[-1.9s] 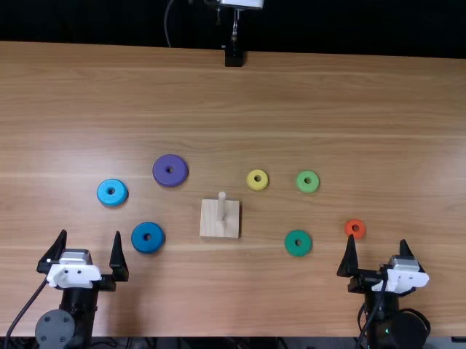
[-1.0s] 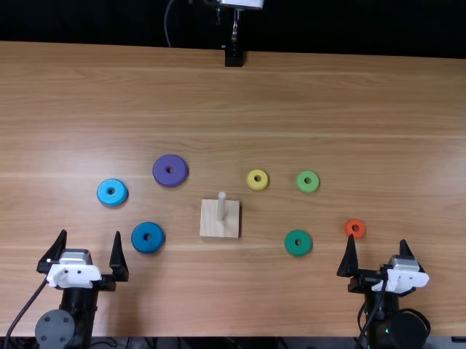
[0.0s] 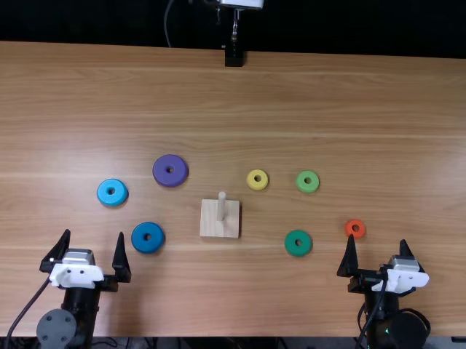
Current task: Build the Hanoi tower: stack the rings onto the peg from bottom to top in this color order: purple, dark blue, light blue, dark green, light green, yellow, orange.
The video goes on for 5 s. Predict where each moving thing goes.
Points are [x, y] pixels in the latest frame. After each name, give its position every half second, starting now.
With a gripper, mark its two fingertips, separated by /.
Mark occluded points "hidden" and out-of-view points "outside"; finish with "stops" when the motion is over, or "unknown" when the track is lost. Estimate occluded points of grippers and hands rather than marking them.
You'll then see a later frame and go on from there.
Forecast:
robot's left gripper: [72, 230]/[122, 233] [60, 224]/[114, 226] [54, 203]/[110, 204] [57, 166]/[114, 168] [112, 130]/[161, 143] [147, 145]/[189, 160] [150, 160]/[190, 174] [152, 161]/[191, 175] [149, 156]/[188, 169] [150, 160]/[188, 172] [150, 161]/[188, 174]

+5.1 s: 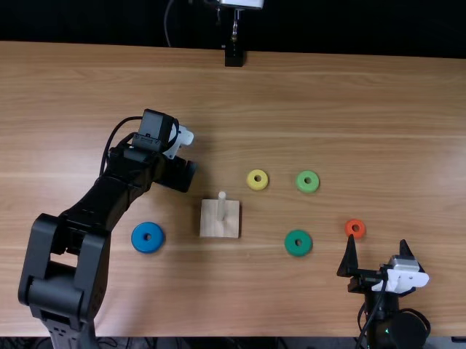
purple ring: hidden hidden hidden hidden hidden [204, 185] [211, 187] [218, 191] hidden hidden hidden
robot's left gripper: [150, 161]/[188, 174] [151, 164]/[186, 177] [153, 164]/[184, 176] [148, 163]/[183, 178] [157, 172]/[194, 189] [179, 180]/[216, 199] [191, 179]/[228, 198] [201, 184]/[238, 204] [201, 185]/[238, 205] [205, 187]/[241, 207] [202, 187]/[242, 210]

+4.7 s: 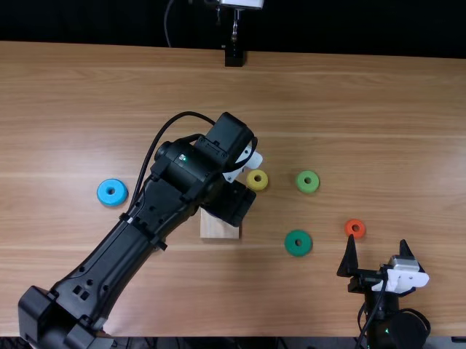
robot's left gripper: [203, 188]/[241, 209] [197, 178]/[240, 200] [154, 136]/[205, 150] [121, 152]/[170, 161] [107, 187]/[155, 195] [104, 195]/[150, 206] [123, 200]/[166, 215] [128, 214]/[169, 228] [126, 228]/[166, 242] [126, 231]/[166, 245] [127, 232]/[166, 246]

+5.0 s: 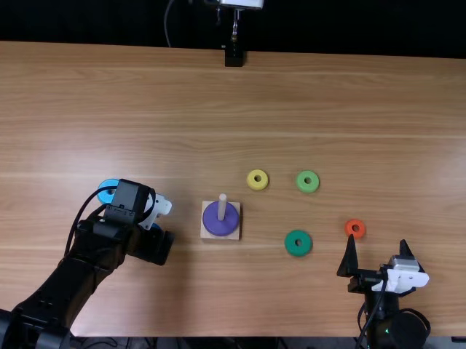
dark blue ring: [148, 237] [146, 236] [150, 212] [161, 195] [172, 188] hidden hidden hidden hidden [222, 205] [221, 217]
robot's left gripper: [127, 232]/[166, 246] [129, 232]/[158, 242] [139, 197]/[169, 208] [132, 187]/[166, 200] [158, 176]/[192, 190] [186, 180]/[220, 195] [197, 184]/[231, 198] [203, 188]/[237, 203] [205, 190]/[238, 205] [203, 189]/[240, 206] [197, 182]/[240, 200]

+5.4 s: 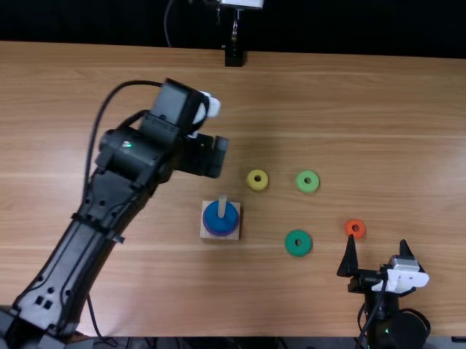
robot's left gripper: [170, 140]/[219, 151] [88, 141]/[139, 144] [69, 160]/[117, 165] [80, 167]/[124, 171] [83, 175]/[127, 179] [85, 187]/[127, 191] [87, 191]/[128, 195] [88, 192]/[128, 196] [92, 183]/[121, 186] [91, 185]/[119, 188] [95, 185]/[125, 191]

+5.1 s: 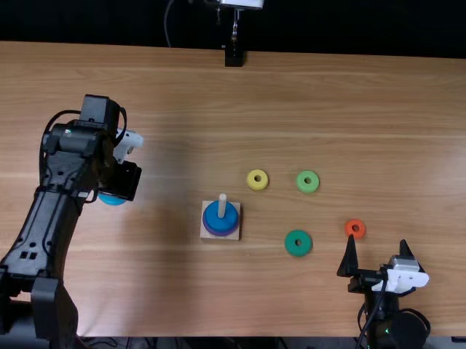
light blue ring: [113, 190] [140, 187] [168, 188] [198, 193] [213, 196] [220, 198] [222, 197] [222, 206] [221, 213] stops
robot's left gripper: [100, 182]/[130, 189] [127, 177]/[159, 186] [153, 175]/[186, 185] [186, 180]/[219, 191] [199, 185]/[232, 197] [206, 188]/[238, 200] [209, 185]/[241, 198] [209, 186]/[242, 198] [200, 183]/[243, 198] [167, 156]/[216, 165] [91, 120]/[145, 115]

